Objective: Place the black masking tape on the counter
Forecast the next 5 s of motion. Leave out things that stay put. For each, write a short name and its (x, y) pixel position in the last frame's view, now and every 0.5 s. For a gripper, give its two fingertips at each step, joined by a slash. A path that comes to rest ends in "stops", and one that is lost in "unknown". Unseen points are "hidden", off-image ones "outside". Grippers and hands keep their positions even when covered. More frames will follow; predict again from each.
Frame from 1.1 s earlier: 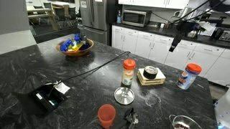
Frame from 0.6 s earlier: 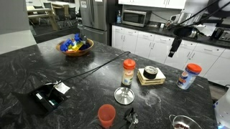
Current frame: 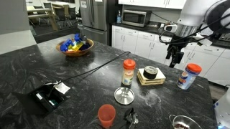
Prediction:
black masking tape roll: (150, 72) (150, 72) (150, 72) (150, 72) (150, 72) (150, 72) (150, 72) (149, 70) (148, 68) (148, 75) (153, 97)
gripper: (167, 59)/(171, 67) (166, 61)/(171, 69) (160, 71)/(166, 82) (153, 70)/(157, 81) (151, 70)/(153, 79) (151, 72)/(152, 80) (150, 73)/(151, 78) (149, 73)/(150, 74) (149, 70)/(149, 71) (151, 80)/(151, 81) (157, 100)/(159, 101)

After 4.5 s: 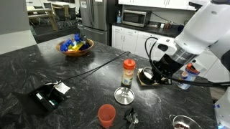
black masking tape roll: (148, 76) (153, 99) (158, 119) hidden hidden hidden hidden hidden hidden hidden hidden
gripper: (151, 81)/(152, 82) (158, 101)/(159, 103) outside outside outside outside outside outside outside outside outside

